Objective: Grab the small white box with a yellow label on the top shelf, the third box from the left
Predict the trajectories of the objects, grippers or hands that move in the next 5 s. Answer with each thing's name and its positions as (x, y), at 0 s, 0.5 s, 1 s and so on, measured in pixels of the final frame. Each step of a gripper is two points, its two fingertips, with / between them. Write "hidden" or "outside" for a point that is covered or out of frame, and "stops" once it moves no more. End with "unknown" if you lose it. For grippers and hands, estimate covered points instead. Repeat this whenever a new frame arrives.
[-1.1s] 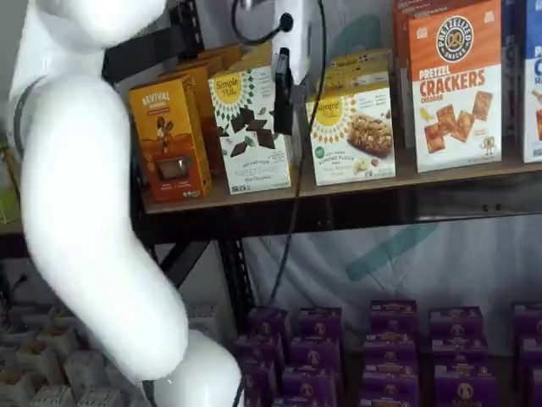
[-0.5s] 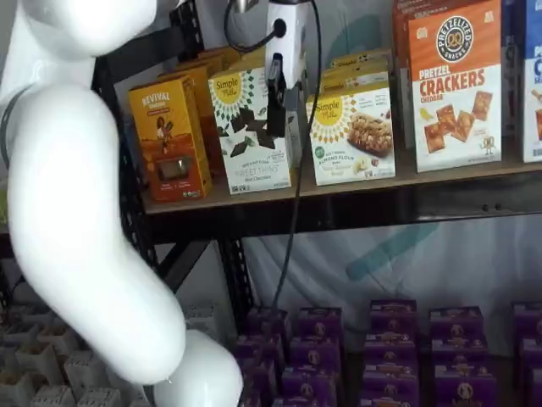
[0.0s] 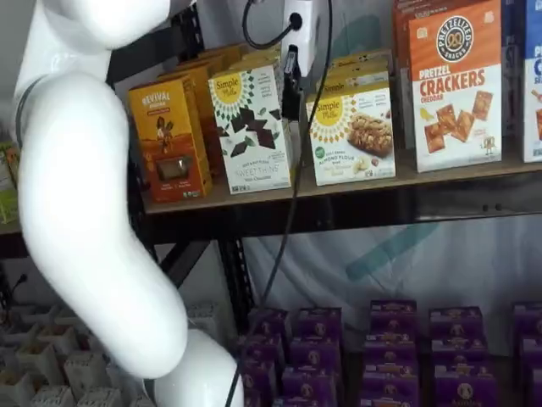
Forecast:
white and yellow almond flour bar box: (351, 136) (351, 136) (351, 136) (351, 136) (351, 136) (351, 136) (351, 137) (350, 136) (349, 136) (341, 140) (330, 146)
gripper: (290, 117)/(302, 88) (309, 115)/(319, 86) (317, 123)/(326, 95) (322, 129)/(329, 107) (325, 134)/(332, 110) (325, 132)/(331, 114) (325, 129)/(329, 115) (326, 128)/(329, 117) (325, 127)/(328, 116) (320, 126)/(323, 117) (304, 131)/(308, 123)

